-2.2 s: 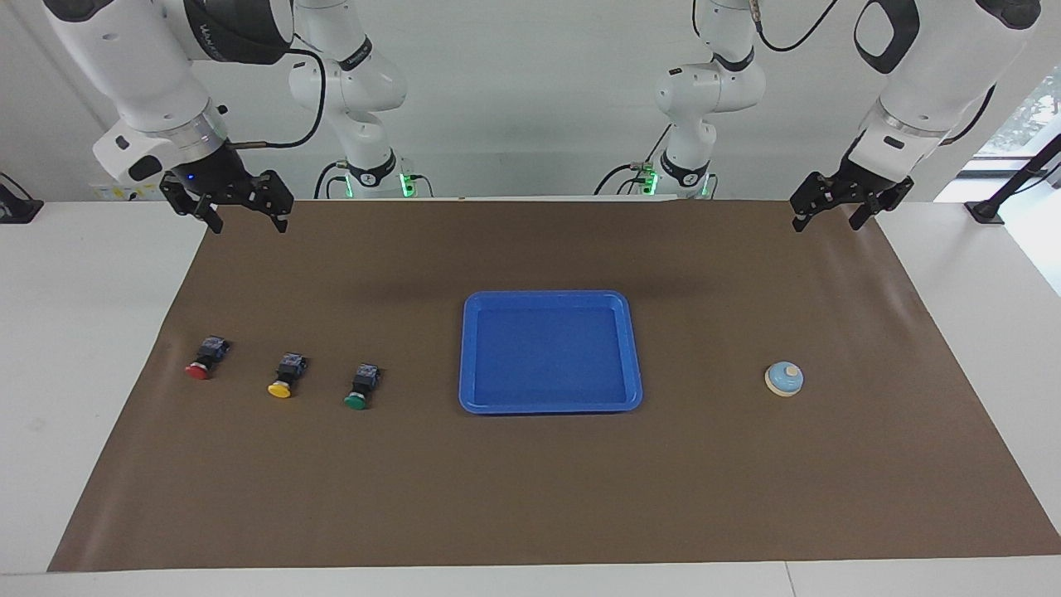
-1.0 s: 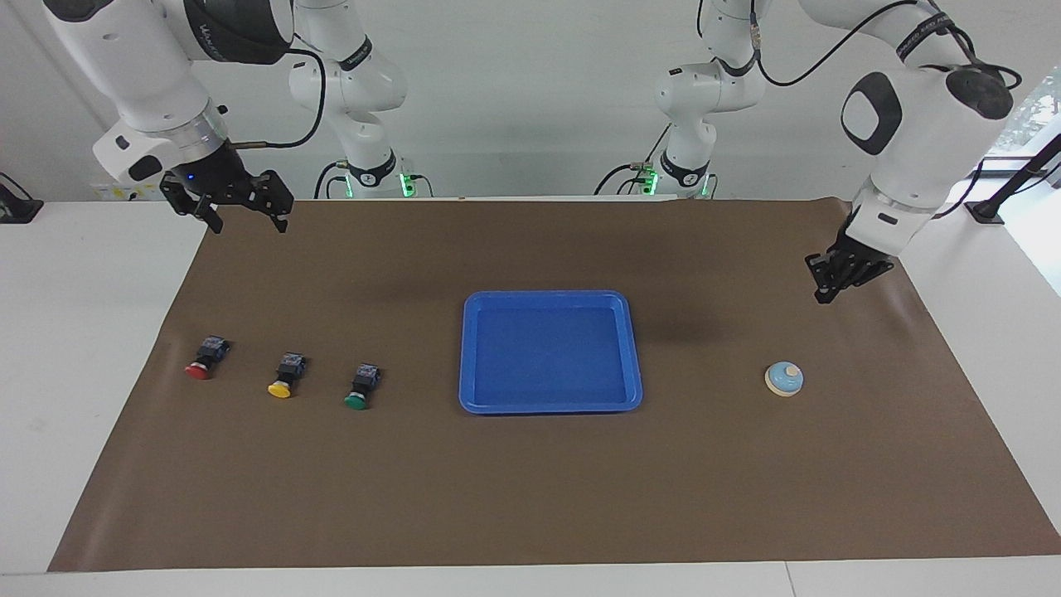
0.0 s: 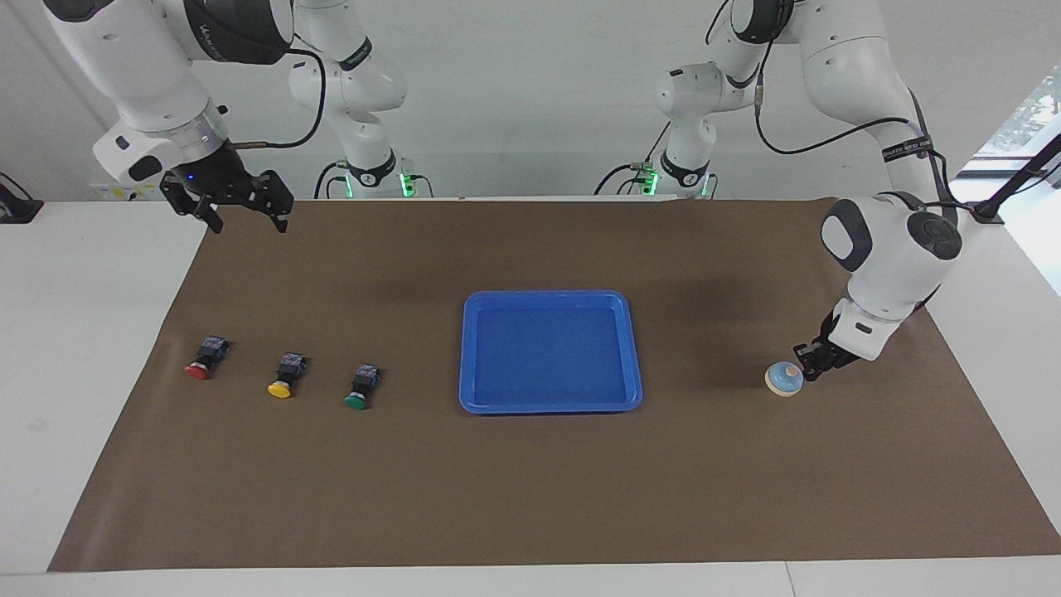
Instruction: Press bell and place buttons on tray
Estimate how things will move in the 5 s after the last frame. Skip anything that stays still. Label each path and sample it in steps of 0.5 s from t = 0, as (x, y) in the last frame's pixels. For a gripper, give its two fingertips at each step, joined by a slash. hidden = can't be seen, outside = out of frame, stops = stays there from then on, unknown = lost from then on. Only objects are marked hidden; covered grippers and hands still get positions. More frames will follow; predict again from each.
robot's left gripper: (815, 376)/(815, 376) (802, 377)/(802, 377) (812, 352)/(826, 351) (825, 246)/(876, 241) (811, 220)/(863, 216) stops
robot's right gripper: (220, 227)/(280, 227) (220, 227)/(280, 227) (220, 227)/(280, 227) (220, 227)/(280, 227) (221, 227)/(281, 227) (222, 227)/(282, 226) (224, 228)/(284, 227) (266, 268)/(322, 269) (313, 336)/(363, 339) (327, 368)/(372, 374) (336, 382)/(381, 388)

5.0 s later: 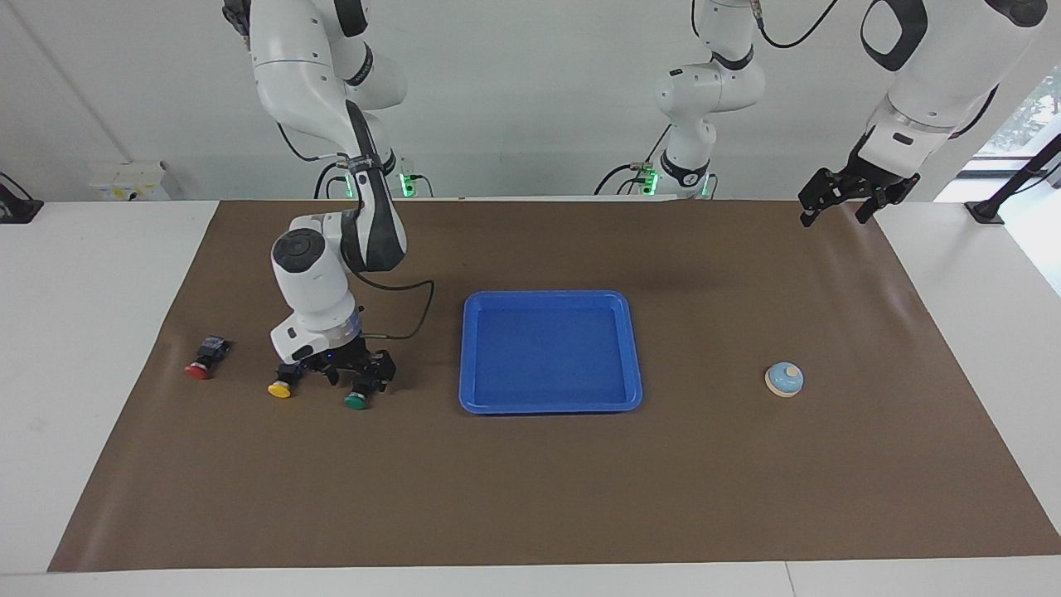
green push button: (361, 386) (362, 386) (392, 371) (468, 341) (493, 345) stops
robot's right gripper: (336, 382)/(381, 388) (351, 388)/(371, 391) (368, 377)/(389, 380) (473, 335)/(496, 337) (487, 349)/(507, 350) (491, 347)/(512, 348) (465, 338)/(509, 345) (342, 335)/(389, 346) (252, 344)/(296, 355) (261, 358)/(303, 368) (271, 365)/(303, 374)

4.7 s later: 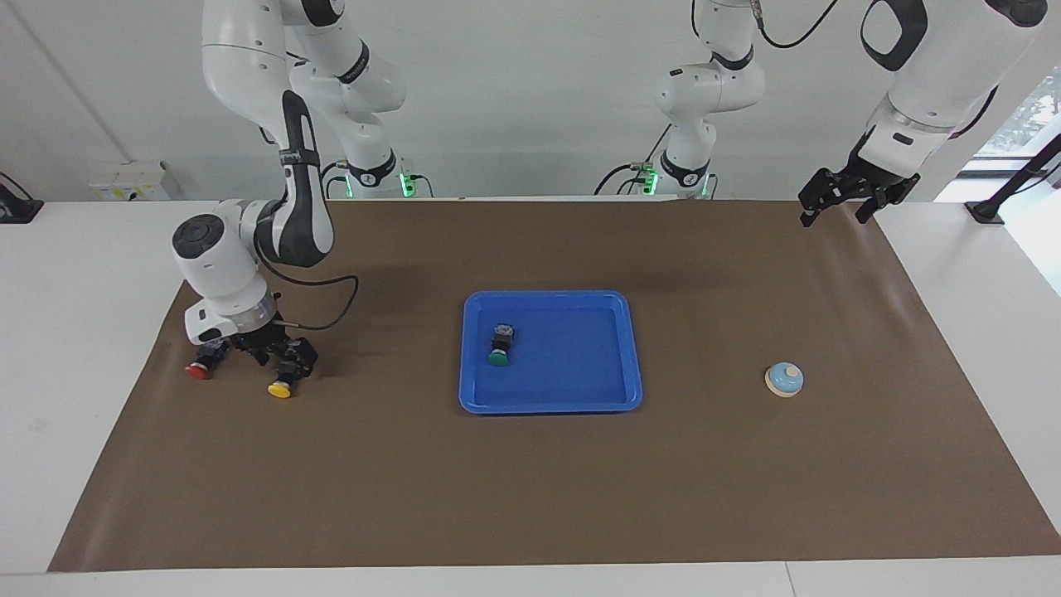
yellow push button: (287, 375) (283, 375) (297, 373) (412, 345) (521, 329) (542, 346) stops
robot's right gripper: (265, 362)/(306, 373) (278, 369)/(298, 374) (295, 367)/(314, 370) (401, 337)/(423, 340) (511, 323)/(532, 325) (536, 342)/(555, 343) (528, 335)/(559, 338) (484, 324)/(530, 334) (318, 338)/(367, 350) (208, 344)/(254, 357) (181, 342)/(222, 357)

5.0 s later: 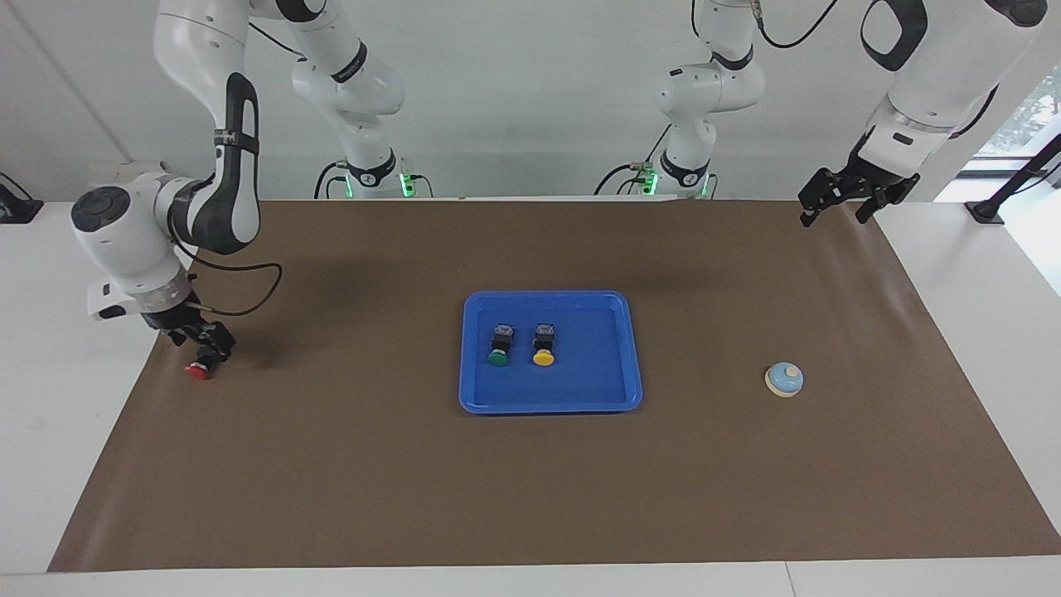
red push button: (207, 357) (207, 357) (207, 357) (246, 353) (331, 339) (462, 318) (558, 311) (585, 323) (585, 333) stops
robot's right gripper: (181, 342)/(222, 357) (180, 345)/(218, 360) (198, 353)/(223, 363) (220, 354)/(238, 360) (313, 339)/(334, 343) (460, 308)/(481, 313) (557, 311)/(577, 314) (575, 324)/(595, 326) (574, 332)/(593, 334) (548, 317)/(593, 325) (432, 317)/(483, 329)

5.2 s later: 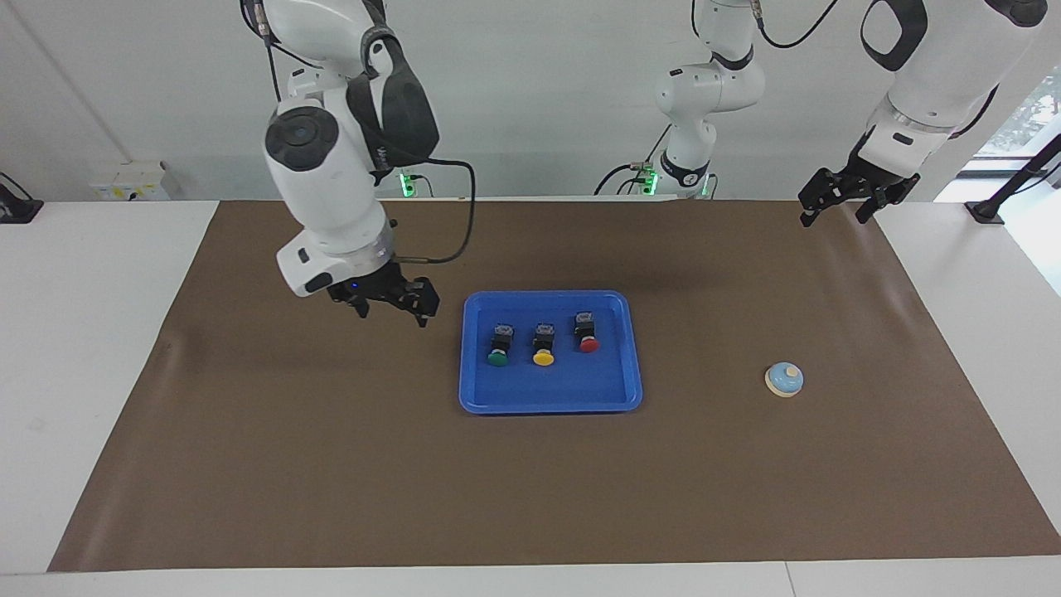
robot's left gripper: (810, 220)/(862, 215) (810, 220)/(862, 215) (810, 220)/(862, 215) (810, 220)/(862, 215) (810, 220)/(862, 215) (810, 220)/(862, 215) (810, 221)/(862, 216) (826, 260)/(849, 258) (827, 342)/(827, 341) (811, 362)/(811, 361) (804, 363)/(805, 363)
robot's right gripper: (366, 313)/(420, 321) (254, 292)/(314, 293) (206, 229)/(268, 231) (214, 225)/(275, 227) stops

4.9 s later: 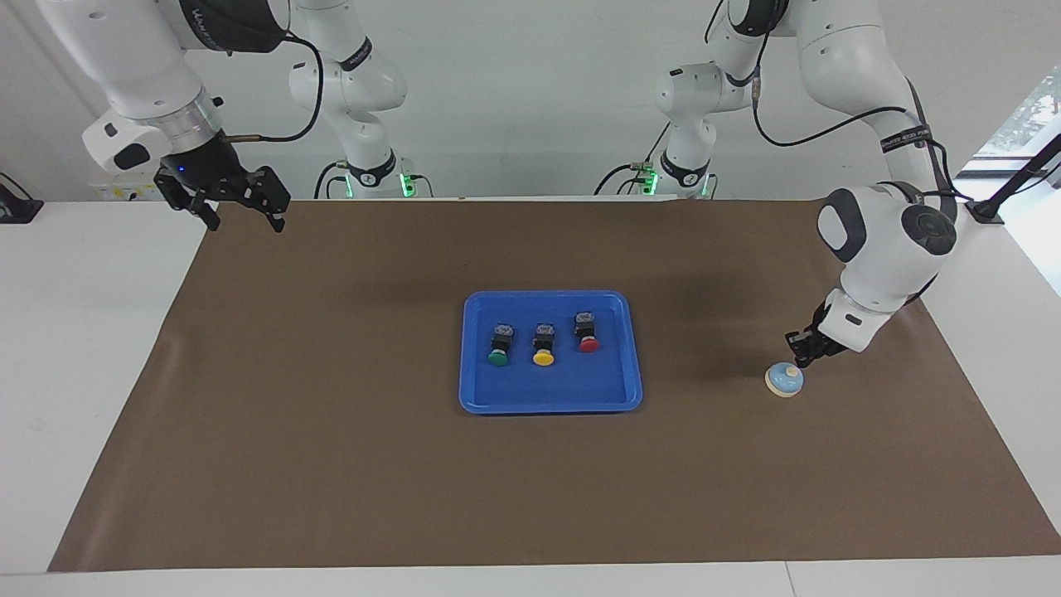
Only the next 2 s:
robot's left gripper: (806, 362)/(806, 362) (799, 370)/(799, 370) (806, 358)/(808, 358) (820, 277)/(860, 273) (804, 228)/(857, 225)

